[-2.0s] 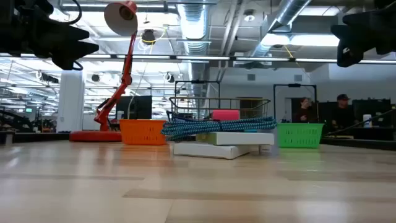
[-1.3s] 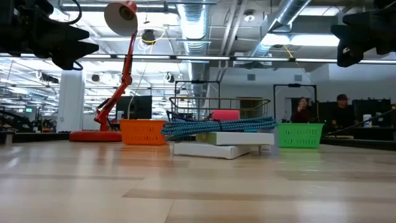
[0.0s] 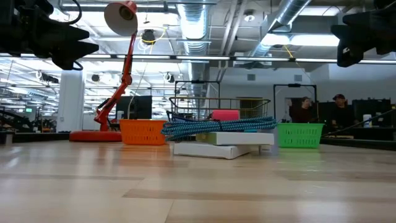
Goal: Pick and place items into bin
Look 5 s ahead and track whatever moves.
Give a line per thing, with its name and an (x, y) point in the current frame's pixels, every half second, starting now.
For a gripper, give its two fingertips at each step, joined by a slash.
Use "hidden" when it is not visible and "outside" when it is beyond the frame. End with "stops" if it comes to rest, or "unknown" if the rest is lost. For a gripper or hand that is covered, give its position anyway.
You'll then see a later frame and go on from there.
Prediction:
robot's right gripper: (342, 21)/(331, 29) (342, 21)/(331, 29) (342, 21)/(331, 29) (342, 21)/(331, 29) (342, 21)/(331, 29) (343, 19)/(331, 27) (343, 17)/(332, 25) outside (320, 10)/(317, 16) (297, 39)/(294, 43) (291, 68)/(285, 70)

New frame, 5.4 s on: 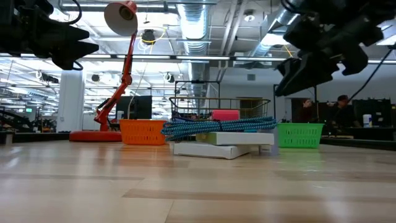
robot's right gripper: (281, 94)/(275, 95) (270, 93)/(263, 95) (267, 82)/(259, 84) (259, 78)/(254, 81) (257, 88)/(253, 91) (249, 84)/(245, 87) (229, 92)/(226, 94) (240, 98)/(236, 101) (244, 110)/(238, 113) stops

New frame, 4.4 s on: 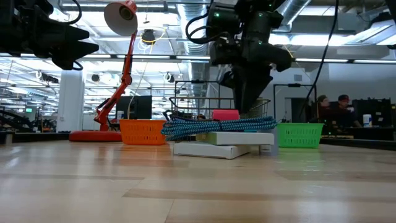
robot's right gripper: (244, 113)/(238, 114) (246, 112)/(237, 114) (247, 111)/(237, 113) (247, 116)/(238, 118) (247, 119)/(238, 120) (248, 124)/(239, 125) (248, 125)/(240, 125) (245, 125)/(243, 125) (244, 125)/(244, 125) (244, 125)/(244, 125) (241, 114)/(241, 114)

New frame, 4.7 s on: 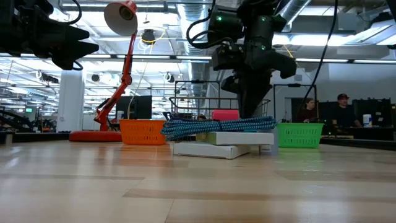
dark blue cable bundle: (207, 121) (206, 116) (206, 111) (205, 91) (209, 81) (218, 87) (227, 105) hidden hidden hidden hidden
robot's right gripper: (244, 120)/(244, 120) (240, 110)/(240, 110) (238, 101)/(237, 101) (230, 83)/(230, 83) (228, 72)/(228, 72) (234, 77)/(234, 77) (231, 76)/(231, 76) (229, 75)/(229, 75) (237, 75)/(237, 76) (222, 60)/(221, 61) (216, 48)/(216, 48)

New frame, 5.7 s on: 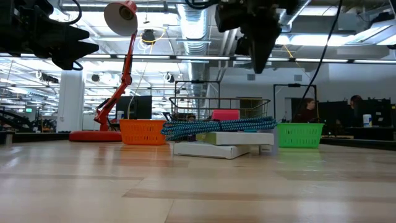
robot's right gripper: (259, 73)/(259, 73) (255, 52)/(255, 52) (255, 34)/(250, 44) (263, 64)/(257, 71) (275, 92)/(268, 96) (265, 96)/(259, 99) (258, 93)/(252, 97) (254, 95)/(249, 97) (262, 118)/(256, 119) stops

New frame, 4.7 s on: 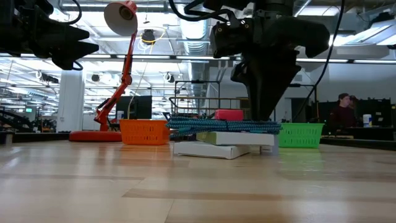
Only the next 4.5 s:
teal braided cable bundle: (224, 126) (224, 127) (223, 127) (225, 126) (227, 127) (226, 131) (226, 134) (237, 148) (239, 151) (240, 151)
pink charger block: (229, 118) (229, 118) (229, 118) (233, 119) (240, 121) (242, 124) (244, 126) (249, 128) (262, 131) (276, 134)
white box with green side: (236, 138) (236, 138) (236, 138) (235, 138) (233, 139) (230, 141) (226, 142) (224, 138) (226, 138) (228, 140)
flat white box: (212, 150) (212, 150) (212, 150) (210, 149) (205, 148) (201, 148) (197, 147) stops
robot's right gripper: (263, 119)/(257, 120) (261, 119)/(256, 120) (260, 119)/(255, 120) (258, 118)/(252, 119) (264, 136)/(258, 136) (264, 136)/(258, 136) (264, 136)/(258, 136) (263, 127)/(257, 128) (263, 120)/(255, 120) (265, 123)/(256, 124)

